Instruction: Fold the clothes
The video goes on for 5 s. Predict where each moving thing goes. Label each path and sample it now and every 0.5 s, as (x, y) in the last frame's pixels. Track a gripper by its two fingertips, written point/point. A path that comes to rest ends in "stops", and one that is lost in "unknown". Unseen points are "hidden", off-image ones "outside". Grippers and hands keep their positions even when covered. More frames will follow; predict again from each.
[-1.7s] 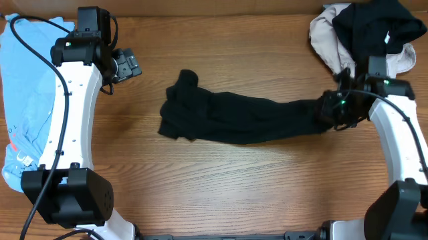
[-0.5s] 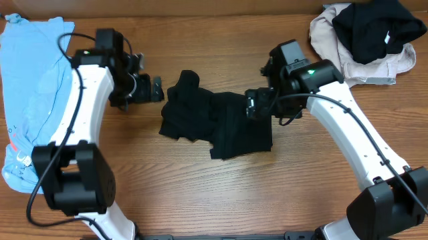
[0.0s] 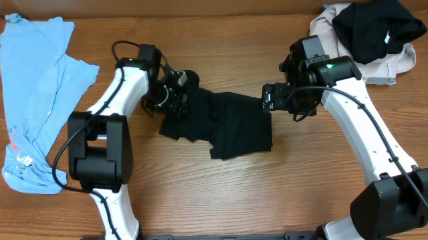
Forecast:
black shirt with white logo: (215, 120) (216, 121) (218, 122) (219, 123) (219, 123) (222, 119) (250, 86) (333, 20) (367, 23) (368, 27) (368, 27)
robot's left gripper: (172, 110)/(189, 113) (171, 106)/(171, 106) (204, 111)/(205, 111) (218, 109)/(248, 121) (167, 44)/(206, 44) (153, 48)/(192, 45) (149, 50)/(188, 48) (156, 58)/(192, 57) (163, 78)/(195, 74) (163, 78)/(195, 74) (169, 76)/(199, 67)
robot's right gripper: (263, 107)/(291, 109) (264, 115)/(264, 115) (269, 116)/(269, 116) (286, 111)/(297, 116) (233, 118)/(258, 119) (225, 122)/(227, 122) (250, 74)/(251, 74) (352, 1)/(352, 2) (376, 22)/(387, 40) (406, 25)/(424, 43) (344, 68)/(370, 78)

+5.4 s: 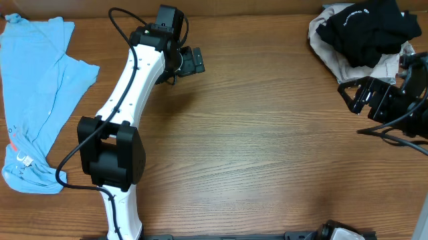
robot's left gripper: (169, 76)/(199, 67) (170, 76)/(200, 67) (170, 76)/(200, 67) (170, 76)/(200, 67) (166, 80)/(197, 71) (156, 41)/(192, 49) (126, 121)/(163, 132) (132, 140)/(167, 149) stops
robot's right gripper: (340, 89)/(369, 100) (294, 123)/(330, 108) (287, 145)/(318, 137) (293, 142)/(325, 136) stops

